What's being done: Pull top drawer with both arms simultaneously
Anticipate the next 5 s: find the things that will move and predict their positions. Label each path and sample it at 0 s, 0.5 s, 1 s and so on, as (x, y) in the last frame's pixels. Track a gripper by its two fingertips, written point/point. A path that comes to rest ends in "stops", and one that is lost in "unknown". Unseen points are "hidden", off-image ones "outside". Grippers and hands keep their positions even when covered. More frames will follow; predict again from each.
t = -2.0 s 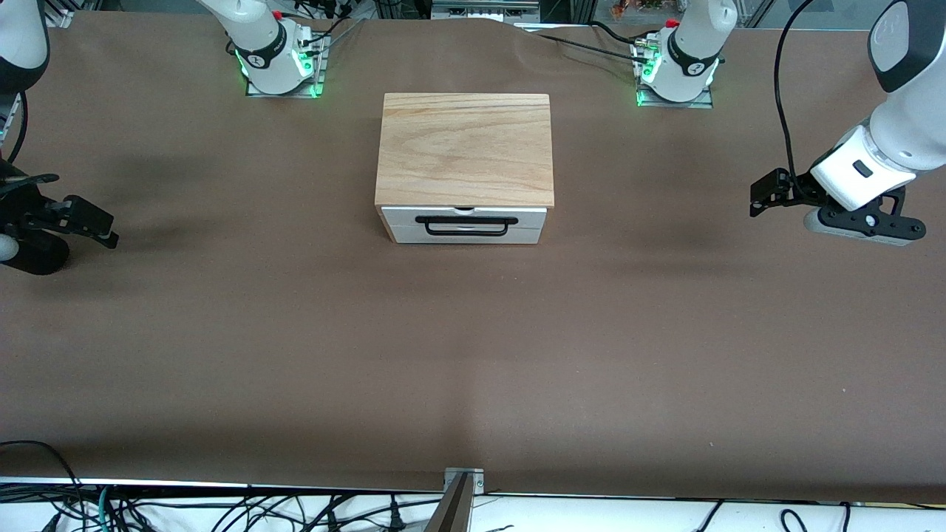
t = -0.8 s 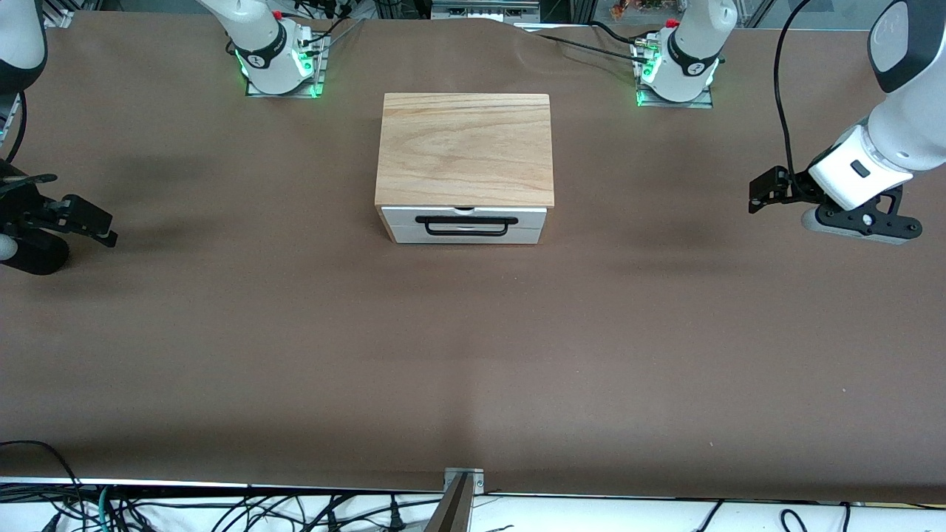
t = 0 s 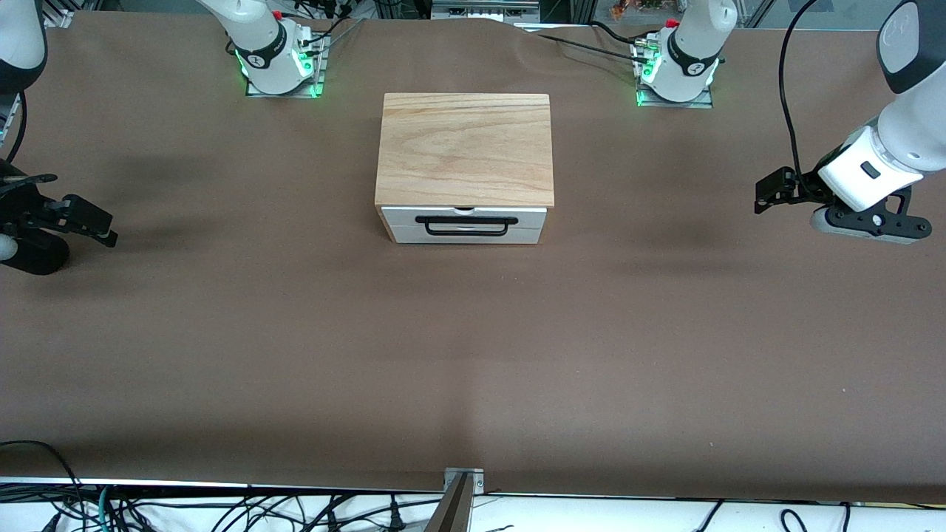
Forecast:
robot's left gripper: (758, 208)/(812, 216) (754, 207)/(808, 215) (731, 199)/(781, 210) (654, 205)/(682, 224) (583, 224)/(591, 242) (537, 236)/(533, 256) (508, 229)/(506, 243) (499, 226)/(498, 238) stops
robot's right gripper: (51, 243)/(111, 242) (51, 243)/(111, 242) (68, 247)/(125, 245) (150, 267)/(197, 263) (233, 282)/(260, 280) (292, 278)/(302, 274) (363, 267)/(364, 253) (401, 251)/(401, 235) (427, 237)/(424, 220) (437, 234)/(432, 218) (442, 230)/(440, 222)

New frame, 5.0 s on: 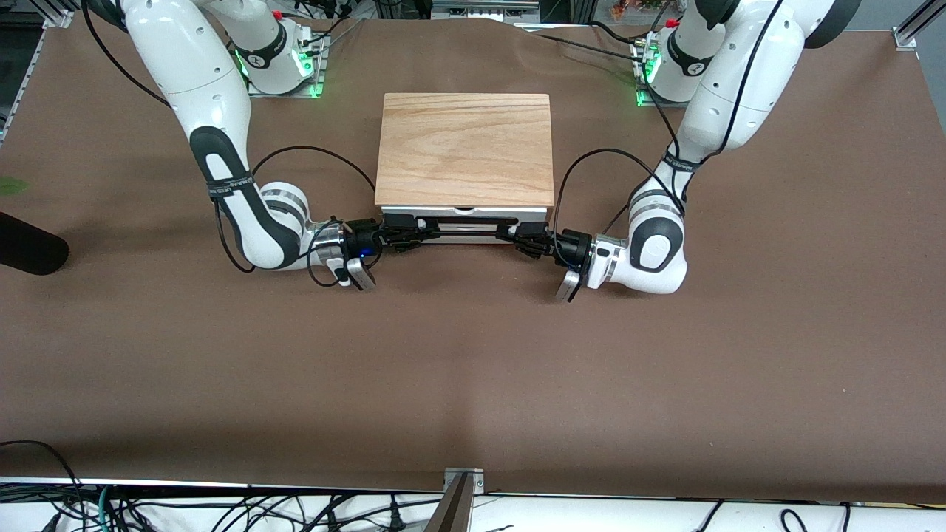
white-fronted wooden drawer with black handle: (464, 176) (464, 179) (464, 181) (464, 186) (462, 201) (461, 216) (459, 230) (458, 241) stops
robot's left gripper: (497, 229)/(497, 232) (497, 229)/(497, 232) (497, 230)/(497, 233) (496, 242)/(496, 245) (494, 261)/(494, 263) (493, 274)/(494, 277) (494, 283)/(494, 286) (494, 291)/(495, 294) (513, 292)/(513, 304) (542, 286)/(551, 306) (583, 276)/(606, 302)
robot's right gripper: (442, 230)/(440, 222) (441, 228)/(440, 225) (441, 230)/(440, 226) (440, 242)/(439, 239) (437, 260)/(436, 257) (436, 275)/(435, 272) (436, 285)/(435, 282) (436, 294)/(435, 291) (401, 329)/(398, 323) (375, 341)/(374, 330) (307, 336)/(321, 331)

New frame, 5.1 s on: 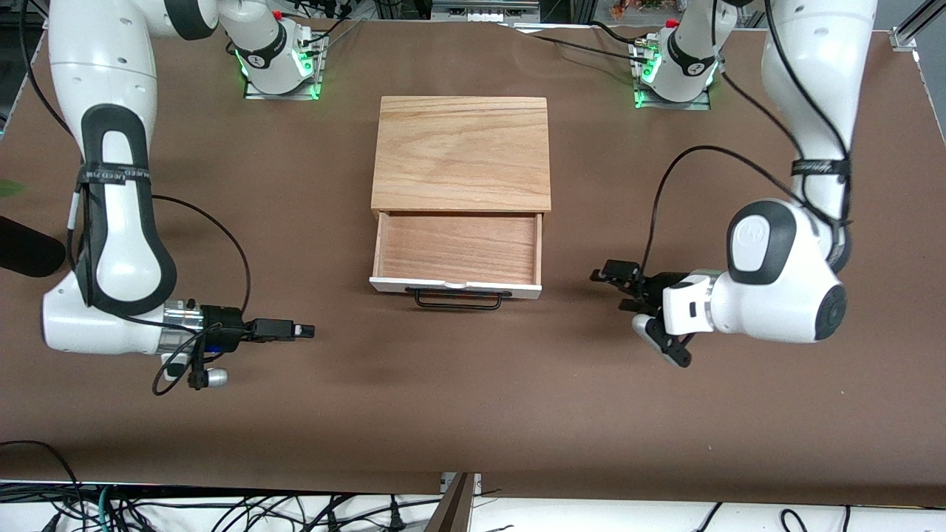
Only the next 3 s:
robot's left gripper: (593, 275)/(620, 301) (656, 261)/(702, 285) (749, 224)/(807, 242) (739, 206)/(795, 220) (753, 207)/(810, 220) stops
robot's right gripper: (297, 335)/(314, 331) (245, 325)/(278, 329) (169, 309)/(216, 314) (53, 243)/(105, 250) (10, 209)/(69, 208) (28, 210)/(88, 207) (31, 211)/(92, 208)

